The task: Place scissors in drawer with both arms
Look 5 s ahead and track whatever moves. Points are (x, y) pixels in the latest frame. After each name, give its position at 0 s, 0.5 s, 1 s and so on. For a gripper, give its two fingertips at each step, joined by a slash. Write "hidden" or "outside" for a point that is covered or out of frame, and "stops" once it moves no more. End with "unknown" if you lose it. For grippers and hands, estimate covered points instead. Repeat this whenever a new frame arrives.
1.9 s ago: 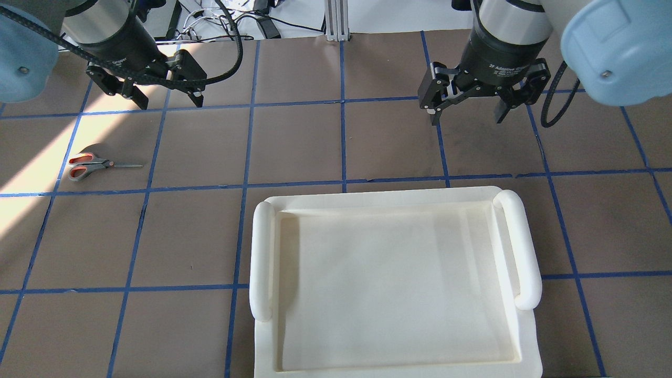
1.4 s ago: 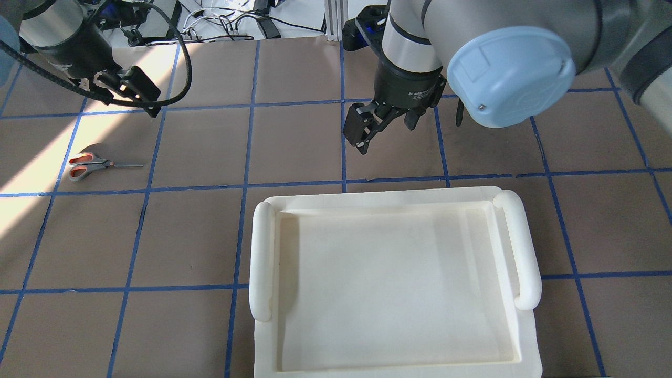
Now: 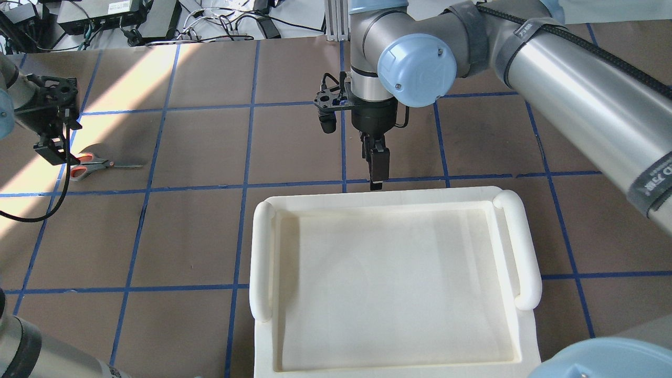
orange-handled scissors: (102, 165) (102, 165) (102, 165) (102, 165) (99, 166) (95, 163) (96, 148) (106, 132) (123, 121) (146, 114) (167, 111)
wooden drawer with white handle: hidden hidden hidden hidden hidden hidden hidden (373, 217) (372, 203) (370, 192) (369, 185)
robot's left gripper: (80, 131)/(78, 163) (95, 141)/(87, 171) (104, 151)/(95, 180) (107, 155)/(98, 184) (107, 161)/(101, 181) (104, 166)/(103, 169) (102, 151)/(101, 153) (112, 134)/(110, 136) (133, 125)/(132, 128) (156, 119)/(155, 122) (178, 117)/(177, 120)
robot's right gripper: (375, 187)/(368, 157) (370, 179)/(362, 154) (370, 199)/(363, 176) (370, 206)/(363, 182) (371, 215)/(365, 191) (370, 214)/(365, 195) (371, 206)/(368, 197) (368, 187)/(366, 179) (368, 171)/(366, 163) (365, 160)/(363, 153) (363, 154)/(360, 147)

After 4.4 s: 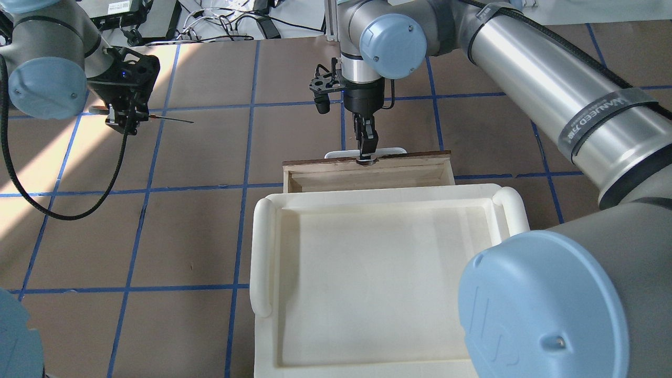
orange-handled scissors: (140, 114) (161, 112) (179, 111) (188, 110) (191, 110) (203, 112) (263, 131) (319, 150) (336, 168) (337, 178) (334, 179)
wooden drawer with white handle: (371, 193) (369, 187) (368, 182) stops
robot's left gripper: (150, 121)/(149, 123) (173, 117)/(172, 120) (190, 117)/(189, 120) (196, 117)/(195, 120) (198, 117)/(197, 120) (208, 117)/(207, 120) (269, 129)/(269, 133) (318, 156)/(318, 159) (336, 175)/(336, 178) (338, 185)/(337, 188) (338, 185)/(337, 193)
robot's right gripper: (366, 162)/(364, 155) (363, 156)/(361, 148) (362, 152)/(359, 144) (360, 149)/(358, 139) (361, 145)/(358, 130) (381, 118)/(380, 85) (417, 102)/(435, 68) (444, 105)/(485, 79) (446, 108)/(502, 98) (439, 114)/(498, 110) (430, 117)/(488, 113)

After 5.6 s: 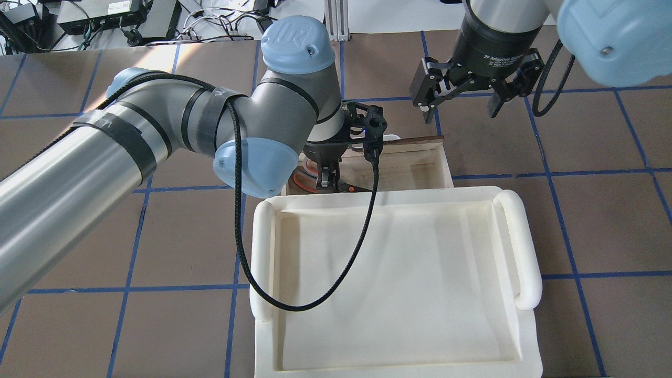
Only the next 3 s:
robot's left gripper: (338, 163)/(336, 197) (328, 150)/(340, 183) (293, 128)/(328, 153) (214, 111)/(262, 116) (162, 108)/(213, 103) (134, 109)/(188, 103) (134, 111)/(187, 106)
robot's right gripper: (429, 118)/(487, 113) (429, 117)/(487, 113) (430, 114)/(489, 110) (429, 105)/(487, 101) stops

